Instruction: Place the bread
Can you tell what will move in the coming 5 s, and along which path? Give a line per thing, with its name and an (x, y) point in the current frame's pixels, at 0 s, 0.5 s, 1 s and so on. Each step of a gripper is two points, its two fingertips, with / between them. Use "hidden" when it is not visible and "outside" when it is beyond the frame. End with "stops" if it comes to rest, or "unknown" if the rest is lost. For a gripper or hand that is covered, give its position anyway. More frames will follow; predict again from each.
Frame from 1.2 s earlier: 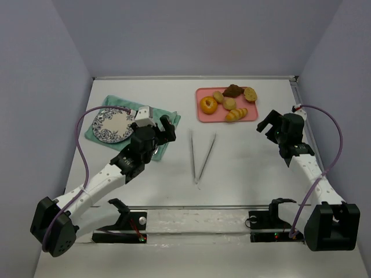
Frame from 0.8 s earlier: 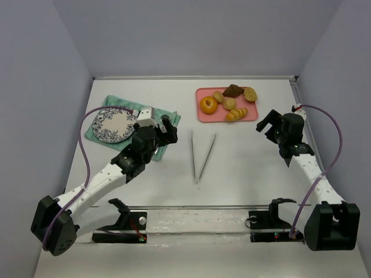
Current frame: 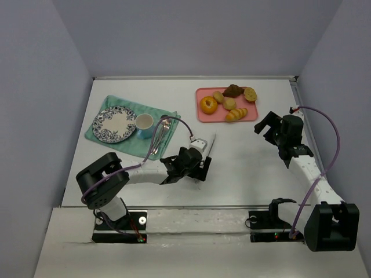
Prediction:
orange bagel: (209, 105) (209, 105) (209, 105) (209, 105) (209, 105) (209, 105) (209, 105) (210, 104) (211, 105) (212, 102) (201, 90)
metal tongs: (201, 157) (201, 157) (198, 158) (197, 137) (198, 121) (199, 114) (199, 111) (198, 111) (197, 113) (197, 109) (186, 98)
robot's left gripper: (190, 165)/(206, 172) (192, 157)/(209, 163) (194, 157)/(201, 159) (195, 139)/(202, 142) (195, 114)/(203, 116) (196, 115)/(205, 117) (192, 113)/(202, 115) (192, 115)/(201, 117) (195, 115)/(201, 116) (196, 115)/(200, 116) (193, 97)/(198, 98)

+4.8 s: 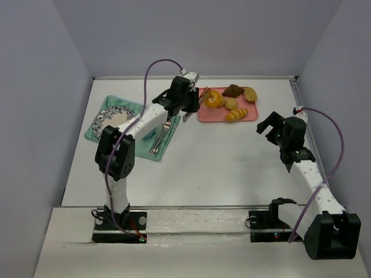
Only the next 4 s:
orange bagel: (213, 99) (188, 80) (115, 97) (111, 113) hidden (110, 117) stops
metal tongs: (197, 104) (174, 92) (115, 113) (116, 125) (117, 118) (141, 114) (186, 136) (190, 150) (191, 154)
robot's left gripper: (195, 106)/(200, 107) (173, 94)/(178, 94) (113, 122)/(117, 118) (111, 132)/(117, 127) (109, 131)/(116, 125) (135, 116)/(142, 114) (181, 139)/(192, 139) (182, 154)/(197, 151) (179, 140)/(198, 136)

